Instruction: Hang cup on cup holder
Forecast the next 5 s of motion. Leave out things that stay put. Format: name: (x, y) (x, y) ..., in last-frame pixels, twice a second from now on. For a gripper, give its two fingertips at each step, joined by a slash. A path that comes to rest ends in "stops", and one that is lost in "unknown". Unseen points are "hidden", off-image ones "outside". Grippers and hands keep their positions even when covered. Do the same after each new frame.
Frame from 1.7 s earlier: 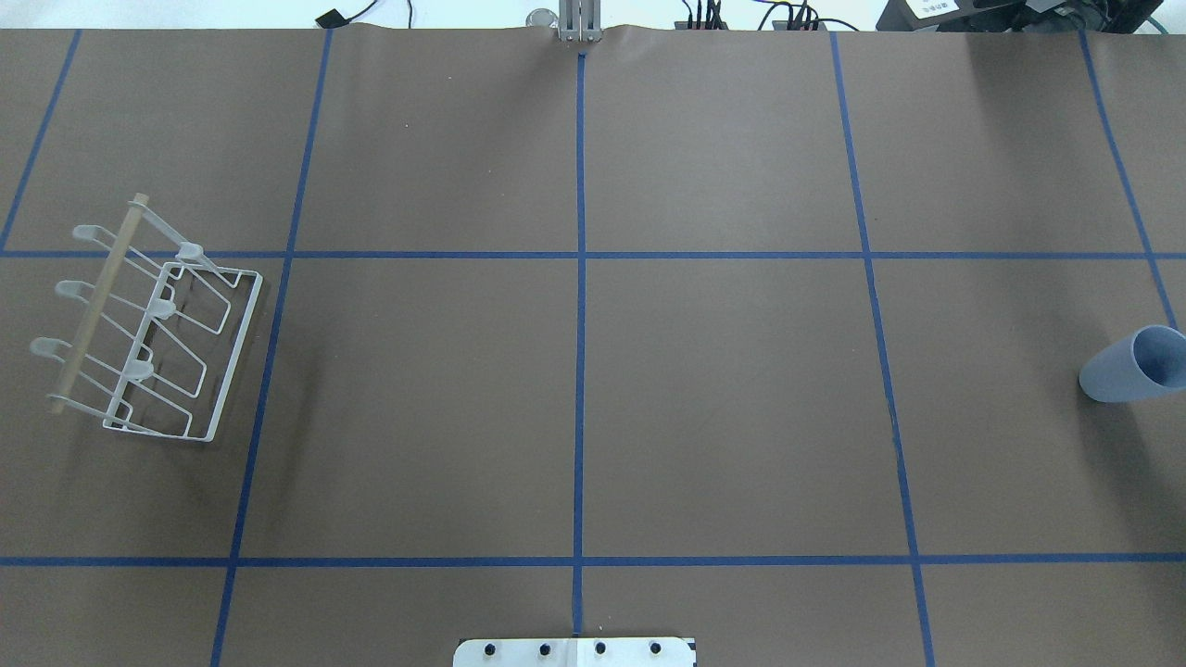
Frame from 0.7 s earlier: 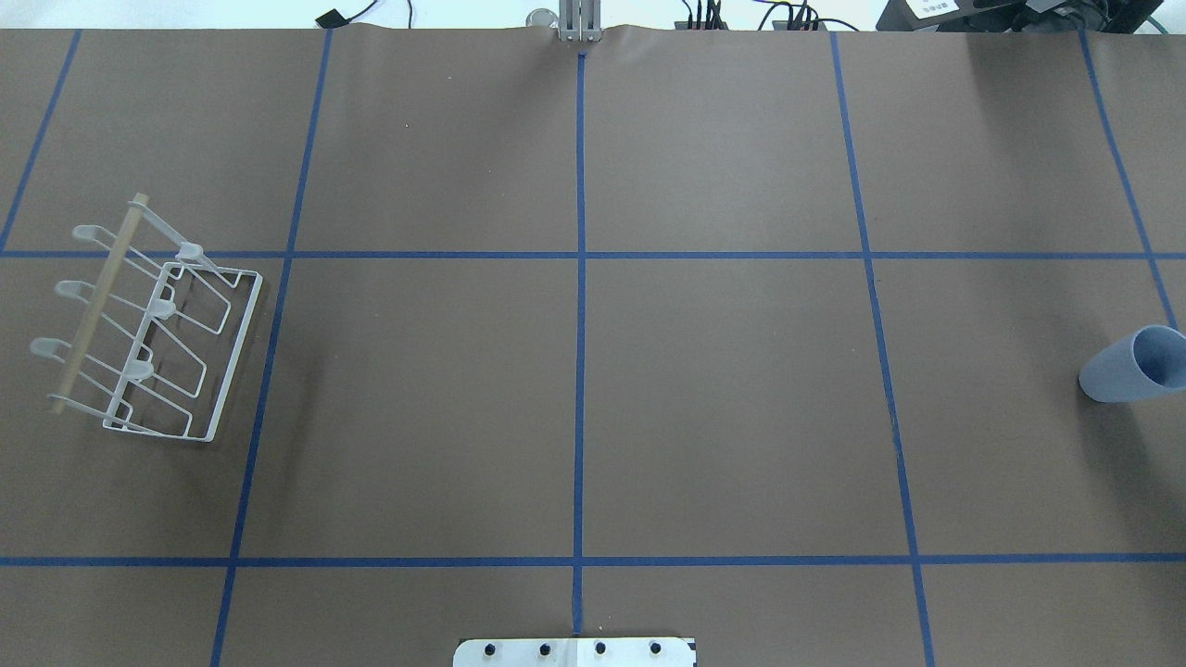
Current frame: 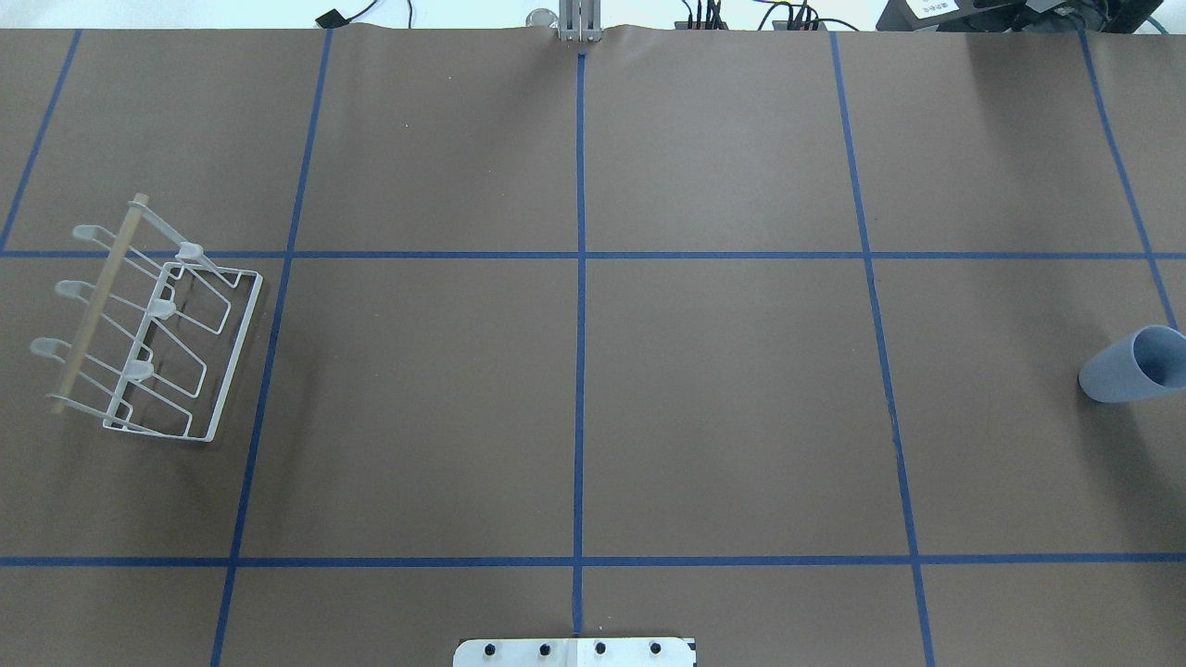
light blue cup: (1134, 365) (1134, 365) (1134, 365) (1134, 365) (1136, 367) (1137, 368) (1125, 342) (1097, 291) (1052, 249) (1029, 194) (966, 151)
robot's right gripper: outside (1167, 285)/outside (1174, 329)/outside (1168, 351)/outside (1158, 370)/outside (1163, 373)/(1184, 370) (1162, 351)/(1165, 351) (1124, 303)/(1127, 303) (1070, 271)/(1072, 272) (1053, 193)/(1056, 193) (978, 160)/(980, 161)

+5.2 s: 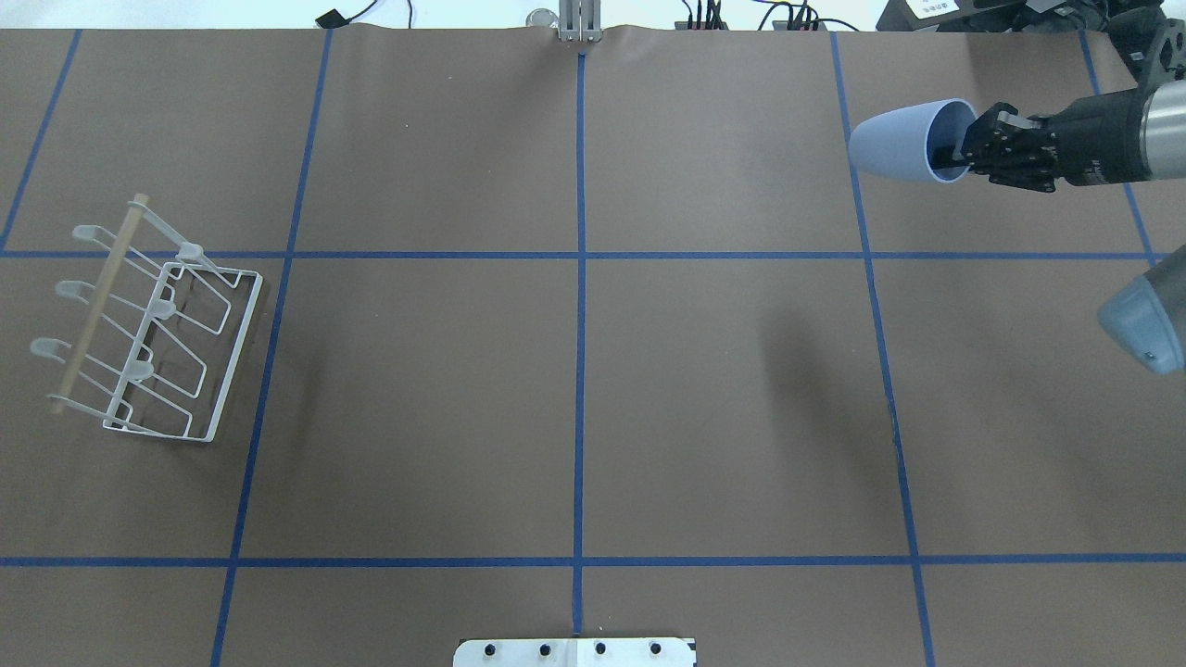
light blue cup: (914, 143) (808, 164) (709, 196) (632, 228) (586, 240) (543, 238) (524, 242) (523, 240) (503, 227) (490, 236) (486, 241)
robot's left gripper: outside (127, 121)/(175, 92) (257, 134)/(301, 93) (346, 151)/(374, 85) (406, 178)/(412, 100) (432, 213)/(427, 123) (429, 222)/(405, 121) (436, 237)/(408, 133) (451, 260)/(426, 155) (457, 264)/(432, 159) (463, 267)/(440, 169)
robot's right gripper: (931, 165)/(933, 167) (821, 190)/(823, 192) (722, 226)/(724, 229) (651, 257)/(653, 260) (608, 272)/(609, 275) (567, 271)/(569, 275) (547, 279)/(547, 284) (541, 273)/(541, 278) (521, 264)/(522, 269) (511, 275)/(511, 280) (507, 278)/(507, 283)

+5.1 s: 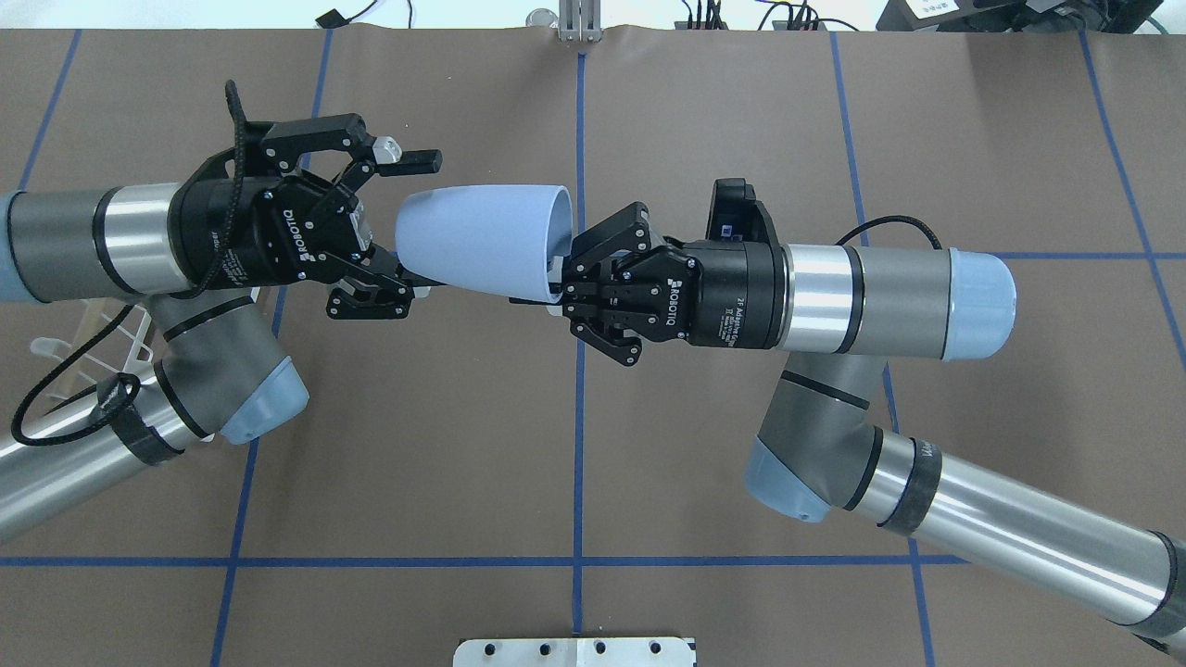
light blue cup: (486, 241) (482, 238) (418, 208) (282, 110) (166, 47) (107, 49) (109, 120) (131, 170) (154, 219) (168, 243) (176, 254)
robot's left gripper: (464, 266)/(442, 173) (463, 264)/(444, 184) (410, 236)/(389, 158) (267, 119)/(250, 51) (120, 49)/(129, 1) (60, 40)/(97, 11) (55, 113)/(116, 102) (106, 194)/(168, 187) (120, 216)/(181, 211) (125, 219)/(186, 215) (141, 235)/(200, 232)
robot's right gripper: (507, 275)/(508, 285) (547, 248)/(548, 316) (685, 217)/(675, 298) (791, 235)/(789, 279) (896, 228)/(918, 246) (1016, 200)/(1063, 201) (1094, 193)/(1151, 184) (1112, 213)/(1169, 201) (1106, 220)/(1163, 207) (1096, 225)/(1153, 211) (1089, 228)/(1145, 215)

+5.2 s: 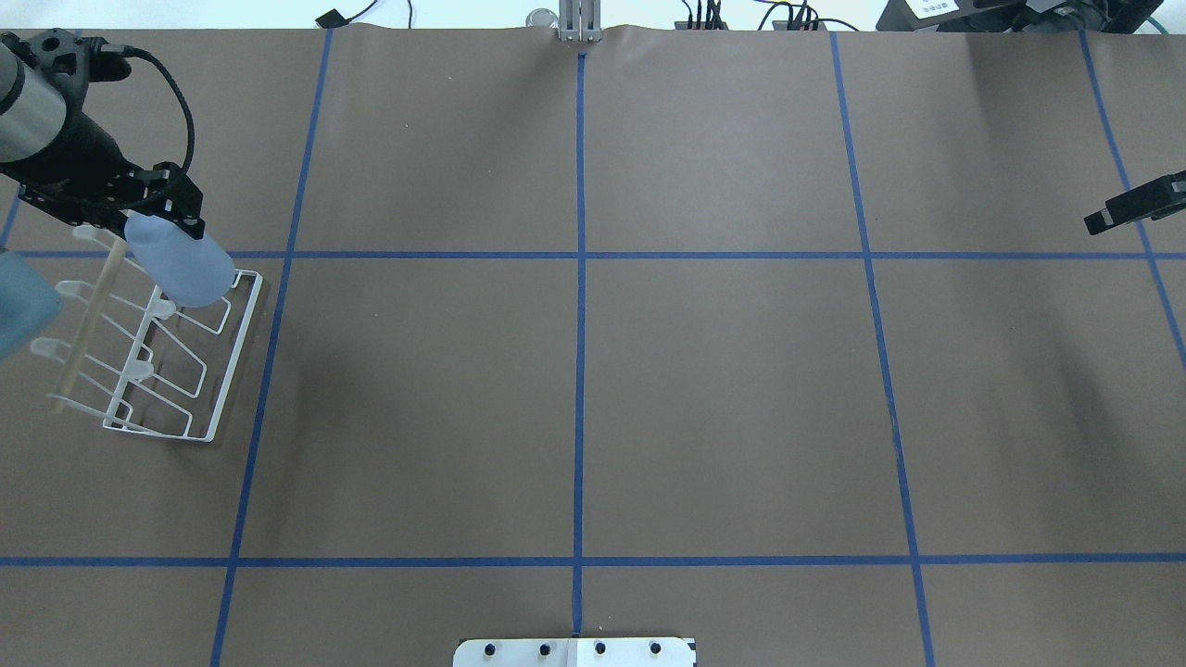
light blue cup: (180, 259) (182, 263) (216, 274) stops
robot's left gripper: (142, 238)/(201, 235) (142, 243)/(200, 240) (141, 239)/(208, 236) (76, 212)/(152, 220) outside outside outside outside outside outside outside
robot's right gripper: (1086, 229)/(1142, 216) (1084, 230)/(1140, 217) (1083, 221)/(1140, 209) (1109, 189)/(1171, 180) outside outside outside outside outside outside outside

